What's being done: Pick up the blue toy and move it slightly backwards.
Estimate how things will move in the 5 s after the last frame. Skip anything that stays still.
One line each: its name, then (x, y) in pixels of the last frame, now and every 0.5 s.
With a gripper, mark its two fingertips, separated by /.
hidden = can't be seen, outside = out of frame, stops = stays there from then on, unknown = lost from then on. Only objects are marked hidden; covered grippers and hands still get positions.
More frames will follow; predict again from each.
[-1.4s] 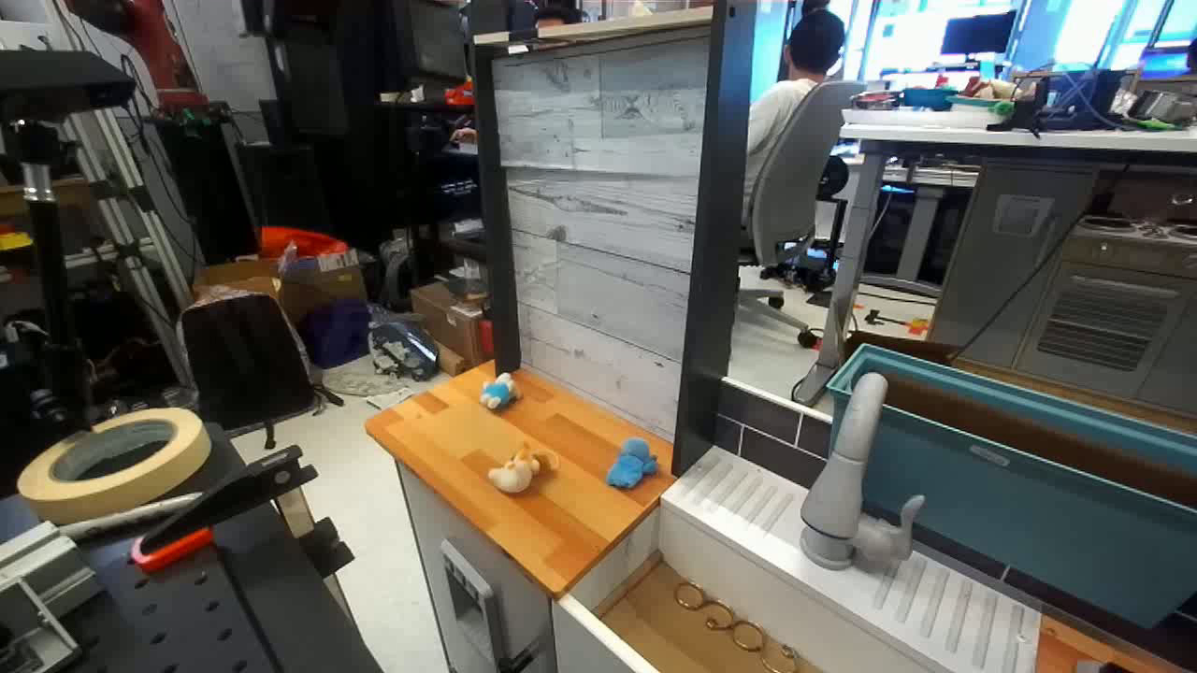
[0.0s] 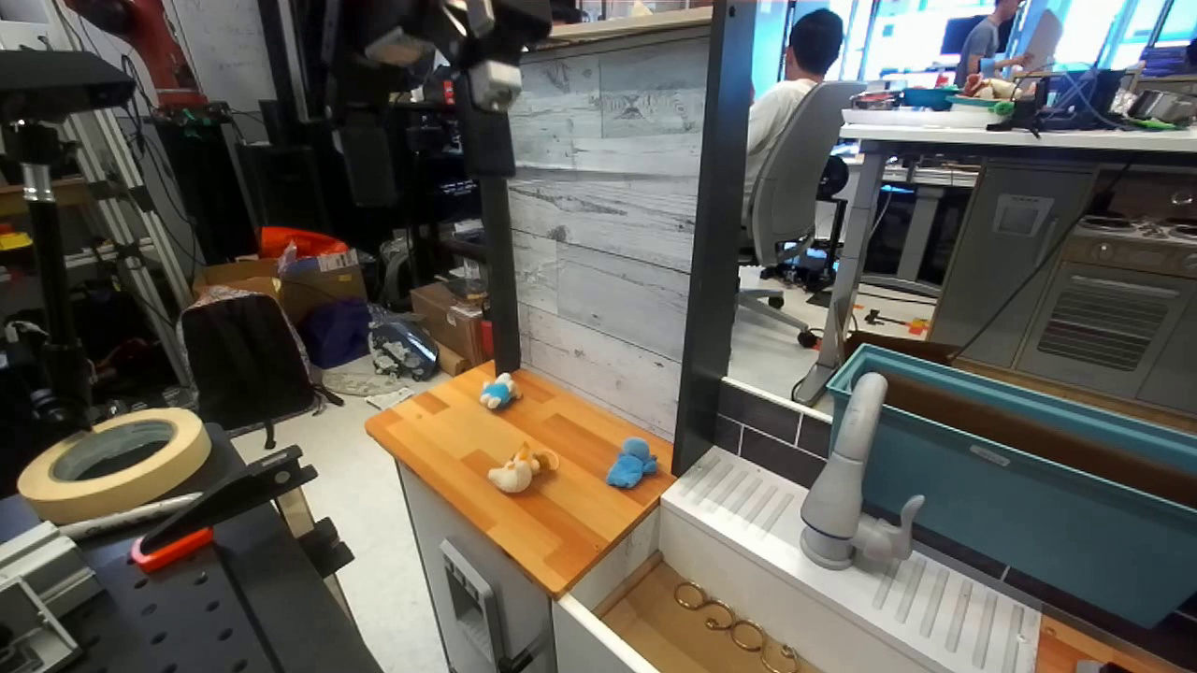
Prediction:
blue plush toy: (632, 464) (632, 464) (632, 464) (632, 464) (632, 464) (631, 463) (627, 461) (624, 458) (642, 428) (647, 351) (580, 343)
robot gripper: (374, 202)/(492, 174) (468, 284)/(570, 278) (550, 345)/(639, 357) (565, 378)/(644, 395) (581, 411)/(650, 434) (593, 434)/(649, 457) (601, 447)/(642, 462) (610, 459)/(635, 468) (632, 428)/(650, 434) (639, 350)/(656, 355) (569, 344)/(586, 353)

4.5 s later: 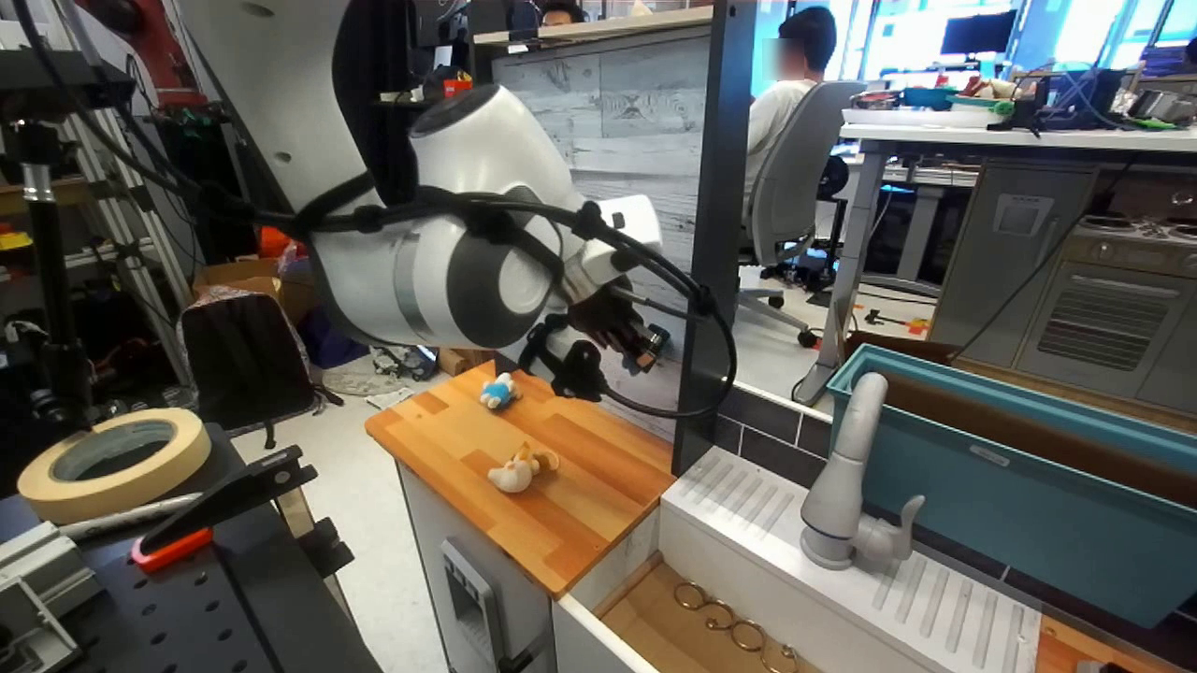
blue plush toy: (647, 346) (575, 342) (544, 393) (606, 422) (597, 480) (589, 499) (585, 503) (580, 506) stops
robot gripper: (640, 344)/(656, 350) (564, 344)/(581, 353) (526, 398)/(542, 411) (589, 433)/(602, 448) (581, 489)/(593, 501) (574, 509)/(587, 521) (557, 504)/(584, 518) (529, 490)/(580, 508) (501, 475)/(577, 499) (475, 480)/(557, 512) (449, 489)/(534, 529)

